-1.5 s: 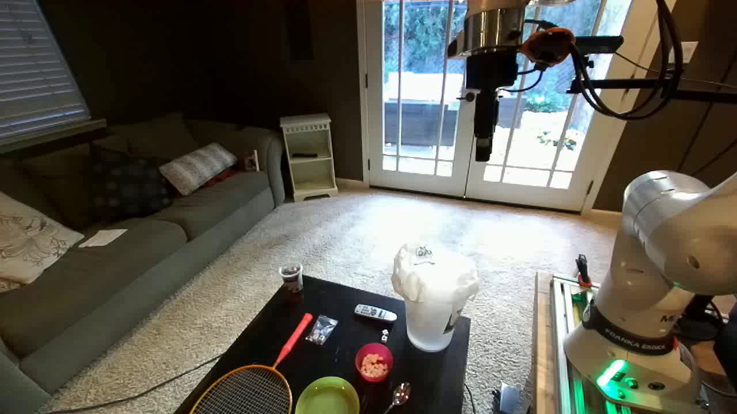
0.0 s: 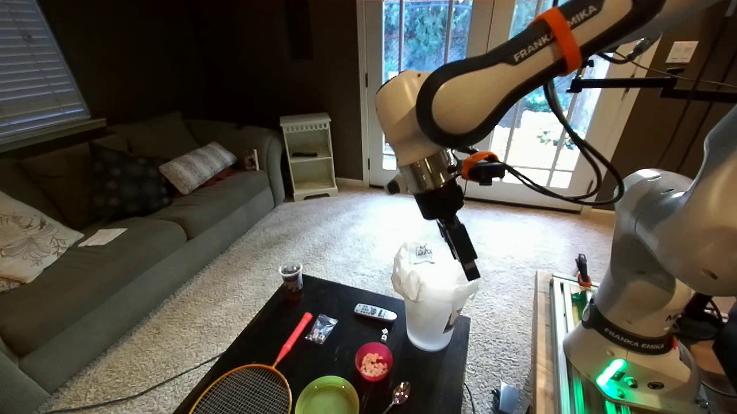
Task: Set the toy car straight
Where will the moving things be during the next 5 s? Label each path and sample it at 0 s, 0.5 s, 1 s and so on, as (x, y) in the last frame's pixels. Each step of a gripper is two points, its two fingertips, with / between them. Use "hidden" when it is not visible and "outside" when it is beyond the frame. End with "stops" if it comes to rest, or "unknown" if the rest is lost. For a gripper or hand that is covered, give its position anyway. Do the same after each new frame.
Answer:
gripper: (460, 254)/(472, 274) (422, 299)/(438, 327) (415, 302)/(433, 331) (408, 310)/(426, 341) (390, 351)/(413, 384) (390, 380)/(416, 412) (390, 383)/(417, 413) (377, 399)/outside outside outside outside

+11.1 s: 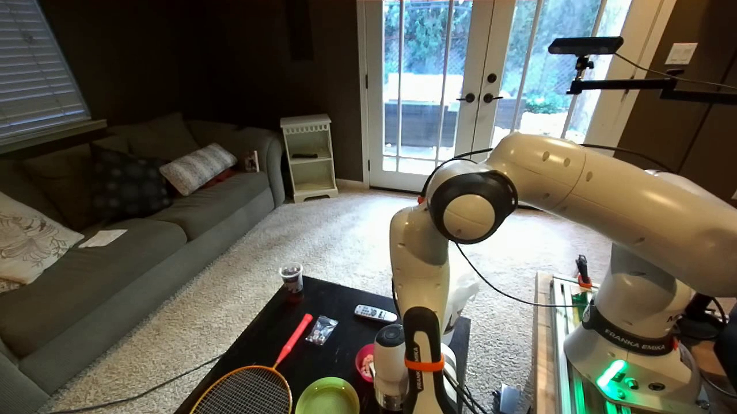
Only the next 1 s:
gripper: outside (400, 409)/outside (404, 395)/outside

